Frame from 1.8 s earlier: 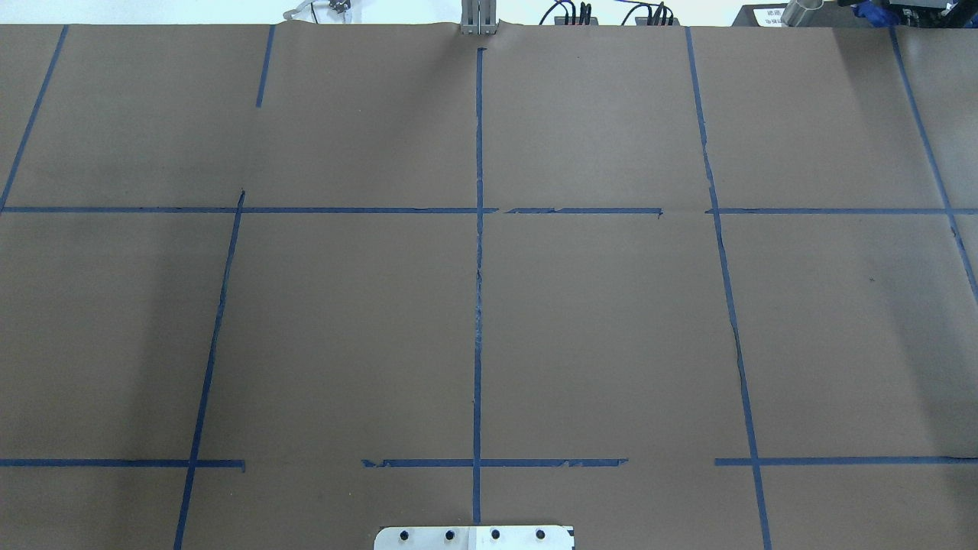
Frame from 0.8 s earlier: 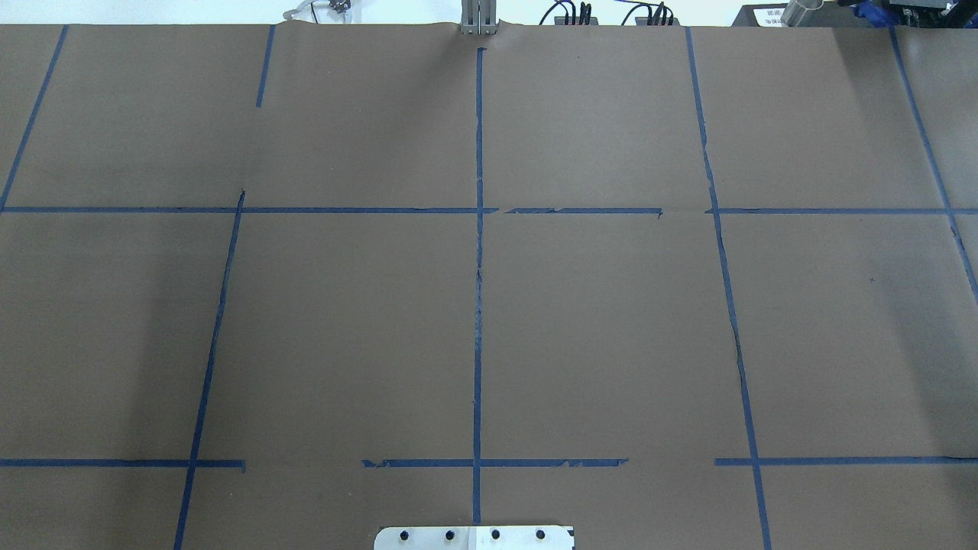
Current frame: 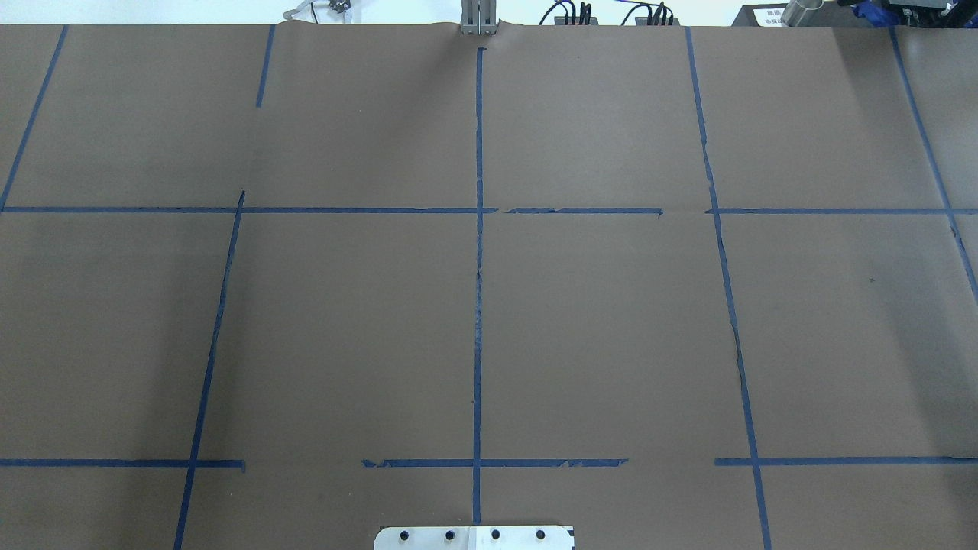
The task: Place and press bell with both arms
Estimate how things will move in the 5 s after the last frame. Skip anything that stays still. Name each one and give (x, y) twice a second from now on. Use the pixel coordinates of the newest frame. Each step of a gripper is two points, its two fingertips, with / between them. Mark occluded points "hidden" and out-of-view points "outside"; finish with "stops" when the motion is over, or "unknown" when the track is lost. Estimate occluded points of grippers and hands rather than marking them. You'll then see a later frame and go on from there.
light blue bell: hidden hidden hidden hidden hidden hidden hidden hidden hidden (134, 342) (312, 284)
robot's left gripper: outside outside outside outside outside outside outside outside outside (124, 339)/(153, 339) (308, 279)/(344, 274)

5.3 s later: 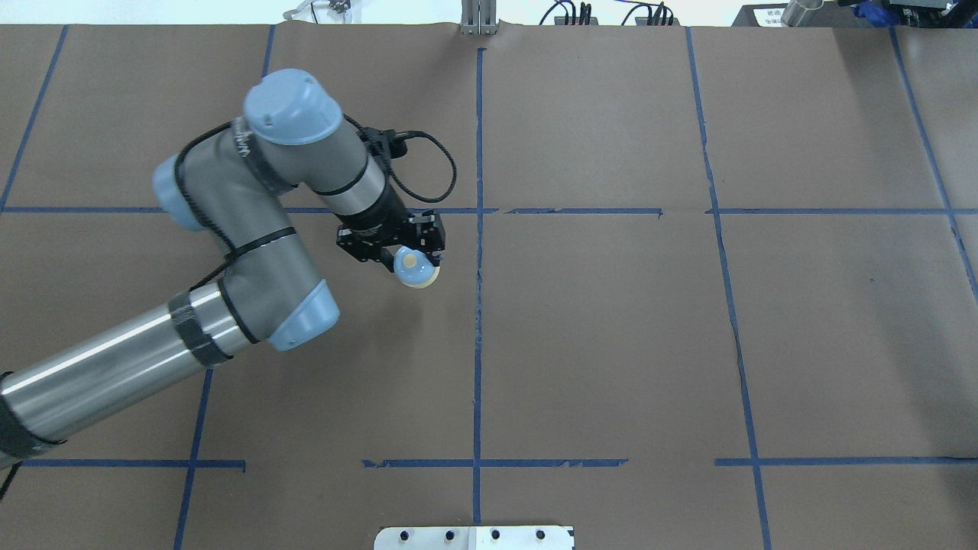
light blue bell: (416, 267) (475, 266) (483, 262) stops
robot's left gripper: (399, 270)/(437, 265) (464, 269)/(502, 264) (462, 264)/(500, 259) (456, 265)/(504, 259) (436, 216)/(494, 205) (274, 184)/(338, 175) (21, 190)/(88, 206) outside outside stops
robot's right gripper: outside outside outside outside outside outside outside (813, 184)/(872, 187) (583, 204)/(627, 209) (492, 233)/(492, 233) (475, 250)/(475, 250)

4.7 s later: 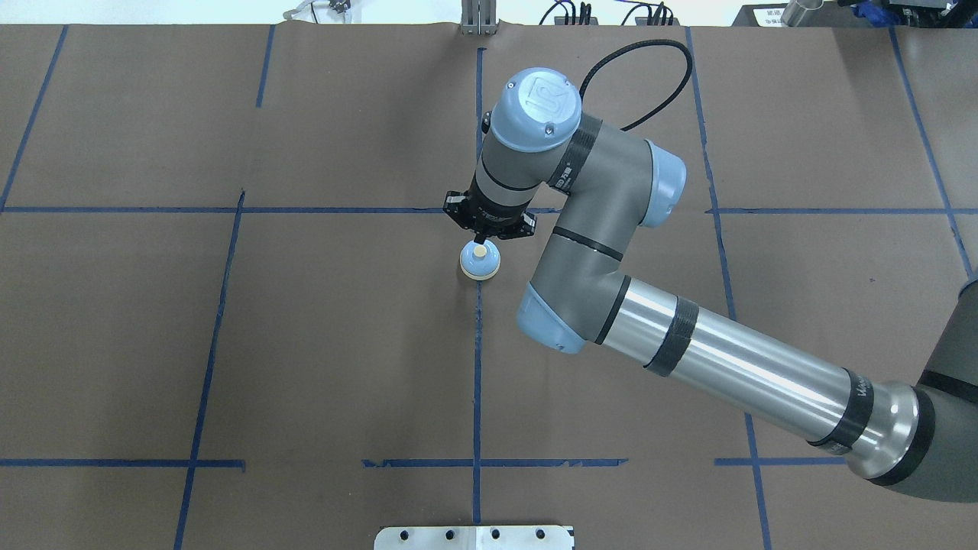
robot's right gripper: (476, 245)/(477, 245) (476, 252)/(476, 252) (477, 257)/(477, 257) (477, 252)/(477, 252) (575, 213)/(576, 213) (778, 172)/(809, 181) outside outside outside outside outside

